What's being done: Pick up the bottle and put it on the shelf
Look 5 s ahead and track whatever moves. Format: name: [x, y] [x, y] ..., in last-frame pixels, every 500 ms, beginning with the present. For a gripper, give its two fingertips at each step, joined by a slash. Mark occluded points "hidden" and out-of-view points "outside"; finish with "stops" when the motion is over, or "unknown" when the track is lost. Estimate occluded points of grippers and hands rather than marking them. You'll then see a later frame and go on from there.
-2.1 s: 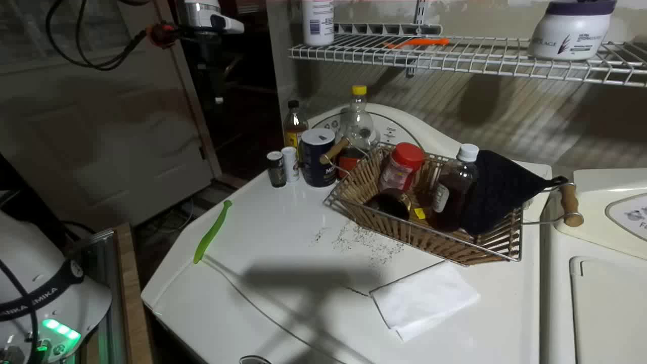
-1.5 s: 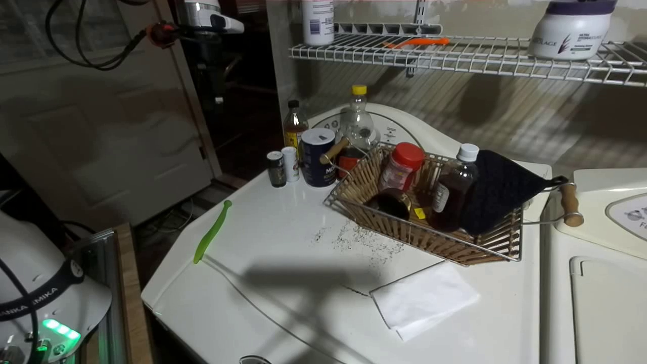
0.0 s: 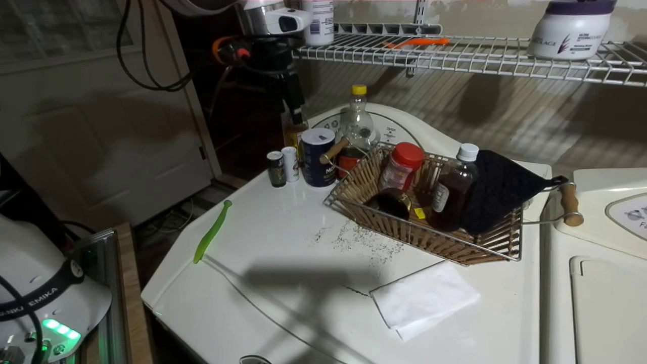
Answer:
dark blue Morton salt canister: [318, 158] [318, 158] [318, 158] [318, 158] [318, 158] [318, 157] [318, 157] [318, 157] [318, 157] [314, 154] [306, 138]
gripper: [299, 122]/[283, 113] [316, 142]/[302, 131] [319, 143]/[305, 131] [317, 143]/[304, 131] [316, 145]/[304, 131] [317, 145]/[305, 131] [317, 145]/[306, 130] [321, 145]/[308, 130] [323, 149]/[309, 134] [319, 147]/[306, 134] [309, 124]/[297, 114]

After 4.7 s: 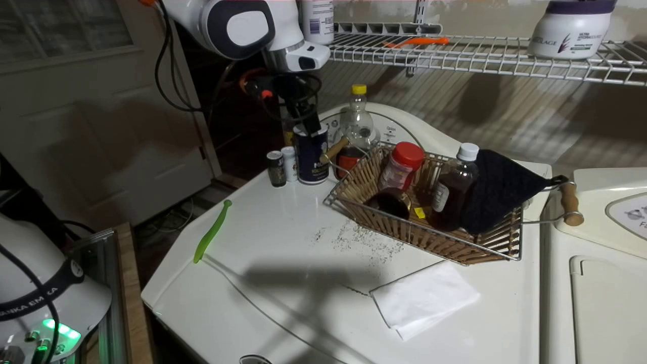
dark blue Morton salt canister: [311, 153] [304, 128] [309, 57] [319, 26] [334, 11] [348, 7] [357, 8] [362, 10] [368, 12] stops
gripper: [315, 142]/[303, 129] [304, 115]/[292, 106] [308, 37]/[296, 34] outside outside outside outside outside outside outside outside

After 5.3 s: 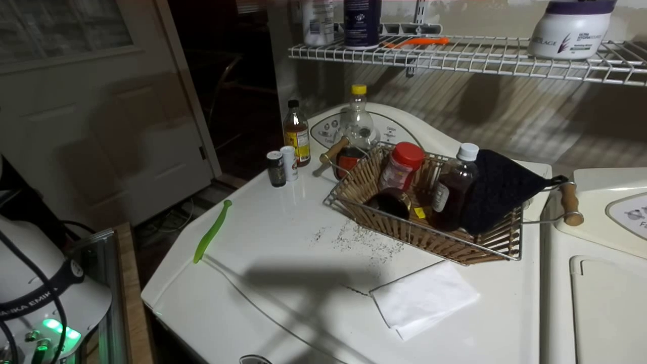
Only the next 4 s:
gripper: outside outside [378, 19]/[360, 10] [379, 23]/[364, 9] [373, 40]/[359, 26] [370, 53]/[357, 38] [374, 53]/[361, 36] [377, 54]/[363, 39] [335, 40]/[317, 33]

